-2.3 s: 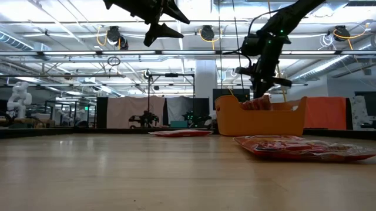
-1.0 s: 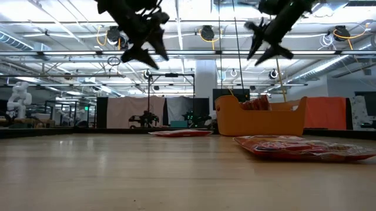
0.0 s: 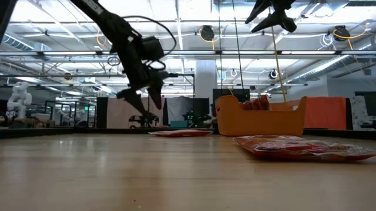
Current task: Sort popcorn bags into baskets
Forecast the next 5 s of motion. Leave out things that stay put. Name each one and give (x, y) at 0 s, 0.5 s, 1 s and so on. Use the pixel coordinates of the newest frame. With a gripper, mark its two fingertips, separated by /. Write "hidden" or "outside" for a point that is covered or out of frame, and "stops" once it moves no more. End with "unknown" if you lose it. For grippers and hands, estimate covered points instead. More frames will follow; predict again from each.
red popcorn bag: (181, 133) (181, 133) (182, 133) (184, 133) (187, 131) (193, 127) (192, 109) (199, 103) (203, 100) stops
robot's left gripper: (146, 114)/(161, 108) (148, 129)/(160, 127) (154, 135)/(163, 134) (157, 140)/(157, 140) (162, 122)/(162, 122) (163, 117)/(163, 116) (171, 86)/(171, 86) (179, 75)/(179, 75) (186, 69)/(186, 69) (190, 67)/(190, 67) (189, 67)/(189, 67)
robot's right gripper: (246, 24)/(252, 32) (248, 28)/(254, 34) (247, 27)/(253, 33) (245, 21)/(251, 29) (245, 15)/(251, 24) (244, 18)/(250, 29) (238, 36)/(244, 49) (236, 50)/(243, 63) (213, 60)/(217, 71) (207, 94)/(215, 90) (193, 97)/(201, 93)

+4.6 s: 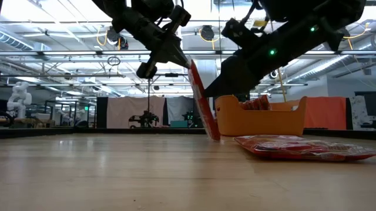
red popcorn bag: (204, 99) (201, 99) (198, 96) (200, 69) (221, 19) (224, 2) (225, 3) (225, 4) (216, 2) (206, 1) hidden
robot's left gripper: (190, 67)/(190, 67) (190, 67)/(190, 67) (189, 66)/(189, 65) (175, 41)/(181, 27) (184, 13)/outside (209, 5)/outside (213, 0)/outside outside outside outside outside
robot's right gripper: (204, 96)/(212, 91) (195, 98)/(204, 95) (199, 89)/(201, 88) (203, 61)/(203, 62) (232, 1)/(232, 2) outside outside outside outside outside outside

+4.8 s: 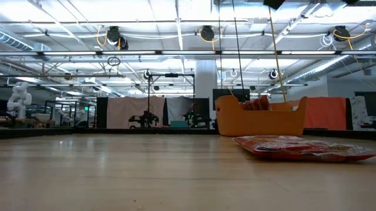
red popcorn bag: hidden (210, 0) (207, 0) (204, 0) (210, 0) (223, 0) hidden hidden hidden hidden hidden

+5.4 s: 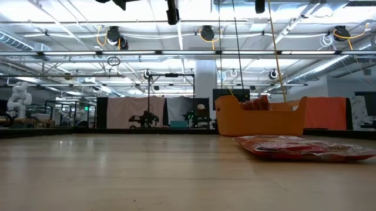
red popcorn bag: hidden hidden hidden (248, 1) (253, 23) (259, 47) (268, 74) (269, 92) (269, 103) (268, 105) (271, 109)
robot's left gripper: outside outside (197, 7)/outside (196, 10)/outside (194, 16)/outside (193, 21)/(196, 1) stops
robot's right gripper: outside outside outside outside (246, 22)/(246, 23) (264, 48)/(265, 49) (269, 71)/(270, 72) (269, 89)/(270, 89) (268, 100)/(269, 100) (265, 100)/(268, 101) (264, 101)/(268, 101)

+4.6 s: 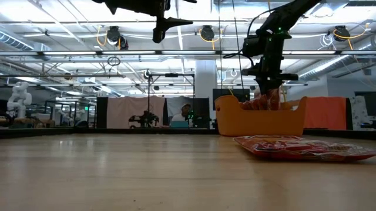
red popcorn bag: (267, 105) (272, 110) (274, 113) (270, 111) stops
robot's left gripper: (193, 22)/(196, 2) (193, 22)/(196, 2) (193, 22)/(196, 2) (193, 22)/(196, 2) (193, 22)/(196, 2) (194, 20)/outside (193, 21)/(196, 0) (196, 13)/outside (183, 30)/(191, 7) (174, 17)/outside (226, 19)/outside
robot's right gripper: (264, 100)/(268, 101) (266, 103)/(270, 103) (273, 108)/(273, 108) (265, 104)/(266, 104) (263, 106)/(270, 107) (259, 89)/(267, 91) (260, 94)/(264, 96) (259, 58)/(262, 61) (270, 30)/(272, 34) (286, 1)/(286, 8) outside

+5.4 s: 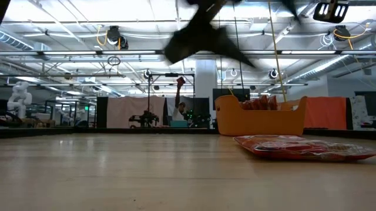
red popcorn bag: (303, 148) (303, 148) (303, 148) (319, 147) (315, 136) (269, 104) (256, 71) (262, 32) (243, 10) (222, 1) (216, 0)
robot's left gripper: (267, 67)/(312, 32) (246, 132)/(289, 119) (244, 157)/(288, 151) (259, 163)/(272, 162) (275, 126)/(276, 126) (270, 69)/(270, 69) (262, 23)/(262, 23) outside outside outside outside

